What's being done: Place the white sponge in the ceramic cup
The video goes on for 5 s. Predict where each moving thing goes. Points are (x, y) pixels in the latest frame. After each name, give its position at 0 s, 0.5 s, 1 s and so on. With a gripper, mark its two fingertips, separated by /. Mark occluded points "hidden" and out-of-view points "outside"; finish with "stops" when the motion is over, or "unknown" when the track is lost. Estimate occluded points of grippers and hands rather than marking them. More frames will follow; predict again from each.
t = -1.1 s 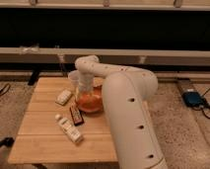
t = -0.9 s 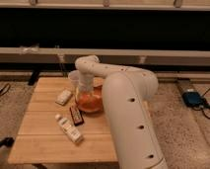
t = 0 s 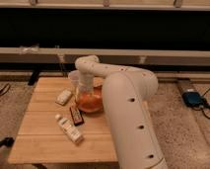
robot's right gripper: (76, 102)/(91, 101) (76, 99)/(91, 96) (66, 94)/(82, 90) (58, 98)/(74, 94) (56, 97)/(72, 92) (56, 95)/(72, 90) (57, 96)/(72, 92) (58, 97)/(73, 94) (60, 97)/(75, 94) (61, 100)/(76, 96) (61, 101)/(71, 99)

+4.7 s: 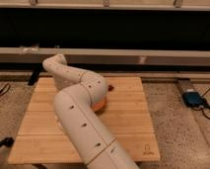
white sponge: hidden hidden hidden (55, 88) (56, 78) (62, 70) (67, 64) (72, 66) (74, 70) (76, 72) (76, 73)
robot's right gripper: (60, 101)/(75, 97) (61, 101)/(67, 100) (61, 100)/(62, 99) (57, 90)/(58, 89) (57, 78)/(58, 78) (60, 68)/(61, 68) (69, 62)/(70, 62) (74, 63)/(75, 63) (77, 67)/(78, 67) (74, 68)/(84, 67) (69, 69)/(88, 67)

